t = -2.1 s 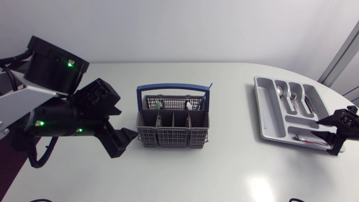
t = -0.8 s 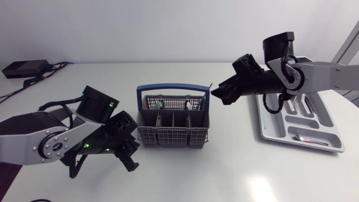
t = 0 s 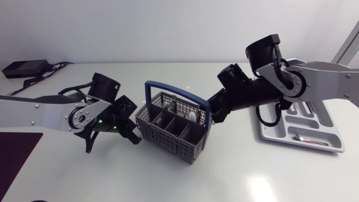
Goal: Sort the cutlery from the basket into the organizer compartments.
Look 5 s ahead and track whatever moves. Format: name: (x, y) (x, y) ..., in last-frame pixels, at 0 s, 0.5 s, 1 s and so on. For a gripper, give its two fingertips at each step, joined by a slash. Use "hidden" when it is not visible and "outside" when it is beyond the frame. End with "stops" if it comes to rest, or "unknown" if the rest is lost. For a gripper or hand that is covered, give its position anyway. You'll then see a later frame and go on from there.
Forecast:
grey cutlery basket with blue handle: (174, 125) (180, 128) (180, 128) (182, 127) (183, 125) (180, 121) stops
blue straw: (207, 116) (214, 128) (214, 128) (216, 127) (208, 137) (199, 141) (199, 141) (199, 141) (217, 126) (236, 111) (263, 100)
white plastic spoon: (194, 121) (196, 128) (196, 128) (197, 127) (191, 129) (187, 128) stops
metal spoon: (170, 110) (177, 113) (177, 113) (179, 112) (184, 110) (188, 109) stops
green plastic utensil: (164, 108) (171, 108) (171, 108) (173, 107) (182, 106) (190, 105) stops
robot's left gripper: (135, 129)/(136, 130) (139, 112)/(140, 113) (137, 125)/(139, 126) (145, 128)/(146, 129) (149, 111)/(150, 113) (145, 109)/(147, 111) (139, 113)/(141, 116) (143, 118)/(145, 121) (144, 120)/(146, 123) (147, 122)/(149, 125) (147, 124)/(149, 127)
robot's right gripper: (200, 109)/(200, 109) (223, 101)/(223, 101) (240, 104)/(240, 104) (222, 123)/(222, 123) (209, 135)/(209, 135) (217, 140)/(221, 134) (208, 143)/(216, 127) (202, 140)/(207, 132) (204, 137)/(204, 137) (219, 119)/(219, 119) (270, 93)/(270, 92)

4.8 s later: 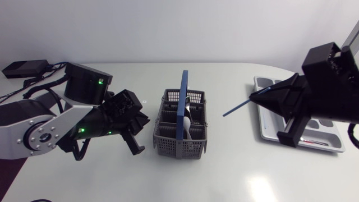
blue straw: (247, 102) (287, 97) (281, 106) (275, 113) (269, 116) (266, 116) stops
white plastic spoon: (187, 128) (187, 128) (187, 128) (187, 128) (187, 128) (187, 128) (187, 128) (187, 128) (175, 127) (165, 124) (161, 122)
metal spoon: (188, 109) (188, 109) (188, 109) (188, 109) (188, 109) (188, 109) (188, 109) (188, 109) (187, 111) (187, 115) (186, 117)
green plastic utensil: (190, 105) (190, 105) (190, 105) (190, 105) (190, 105) (190, 105) (190, 105) (190, 105) (192, 107) (195, 112) (195, 115)
robot's left gripper: (147, 123)/(149, 126) (147, 124)/(149, 127) (148, 125)/(149, 128) (147, 126)/(149, 129) (147, 129)/(149, 132) (152, 142)/(153, 146) (157, 150)/(158, 154) (161, 151)/(161, 154) (151, 139)/(153, 142) (141, 126)/(143, 129) (140, 119)/(141, 121)
robot's right gripper: (250, 99)/(250, 99) (290, 91)/(290, 91) (289, 97)/(289, 97) (277, 100)/(277, 100) (272, 99)/(274, 99) (258, 87)/(266, 85) (221, 85)/(227, 83) (203, 89)/(204, 89) (205, 95)/(205, 95) (212, 116)/(212, 116) (217, 122)/(217, 122)

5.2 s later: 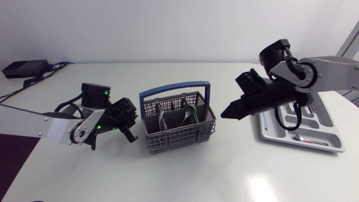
white plastic spoon: (160, 121) (160, 121) (160, 120) (160, 120) hidden hidden hidden hidden hidden hidden (156, 114)
robot's left gripper: (136, 117)/(138, 120) (136, 116)/(138, 119) (140, 117)/(142, 119) (139, 111)/(141, 114) (140, 114)/(143, 119) (155, 115)/(160, 122) (164, 114)/(171, 123) (161, 110)/(169, 120) (160, 112)/(164, 118) (159, 113)/(160, 114) (156, 109)/(156, 109)
robot's right gripper: (221, 118)/(221, 118) (216, 116)/(216, 116) (214, 124)/(214, 124) (222, 119)/(222, 119) (226, 122)/(227, 121) (232, 126)/(236, 124) (232, 128)/(237, 125) stops

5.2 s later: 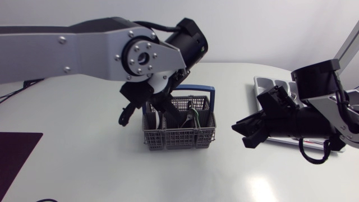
white plastic spoon: (156, 114) (167, 103) (184, 116) (191, 124) (193, 124) (197, 125) (208, 126) (247, 130) (282, 133) (303, 131) (312, 134)
robot's left gripper: (156, 101)/(156, 101) (159, 84)/(159, 84) (177, 99)/(177, 99) (183, 107)/(183, 107) (184, 108)/(184, 108) (182, 106)/(185, 108) (167, 86)/(184, 94) (160, 73)/(181, 82) (169, 82)/(188, 97) (170, 88)/(189, 105) (176, 95)/(192, 115)
robot's right gripper: (231, 129)/(236, 125) (224, 129)/(232, 119) (200, 131)/(209, 115) (186, 123)/(195, 111) (184, 124)/(189, 118) (187, 121)/(188, 120) (196, 128)/(197, 127) (243, 127)/(243, 126) (275, 134)/(275, 133) (297, 131)/(297, 130) (308, 138)/(308, 137)

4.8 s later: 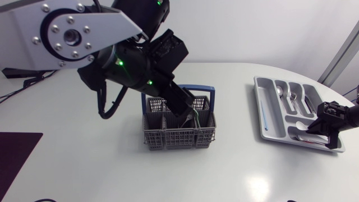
white plastic spoon: (311, 131) (312, 137) stops
robot's left gripper: (174, 92)/(191, 110) (178, 97)/(192, 119) (174, 102)/(185, 128) (174, 99)/(180, 128) (182, 99)/(183, 126) (190, 110)/(188, 127) (195, 108)/(193, 118) (197, 102)/(195, 111) (193, 108)/(190, 117) (187, 109)/(185, 118) (187, 111)/(185, 120)
robot's right gripper: (305, 133)/(306, 132) (309, 140)/(309, 138) (308, 144)/(308, 136) (300, 143)/(302, 125) (274, 158)/(278, 136) (262, 163)/(266, 141) (259, 169)/(262, 147) (258, 169)/(262, 146) (257, 173)/(261, 150) stops

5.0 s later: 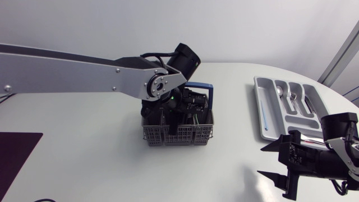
metal spoon: hidden hidden hidden hidden hidden hidden hidden hidden hidden (193, 99) (220, 115)
robot's left gripper: (187, 111)/(185, 120) (188, 114)/(186, 123) (190, 113)/(186, 124) (194, 115)/(186, 125) (198, 115)/(187, 123) (197, 119)/(186, 126) (193, 116)/(182, 122) (185, 111)/(174, 119) (183, 93)/(172, 104) (182, 86)/(182, 86) (209, 108)/(209, 108)
robot's right gripper: (257, 174)/(260, 151) (257, 173)/(261, 150) (257, 174)/(261, 152) (257, 174)/(261, 152) (257, 175)/(261, 152) (258, 175)/(262, 152) (259, 174)/(263, 151) (260, 175)/(264, 152) (261, 177)/(266, 152) (256, 161)/(267, 136) (240, 140)/(257, 117)

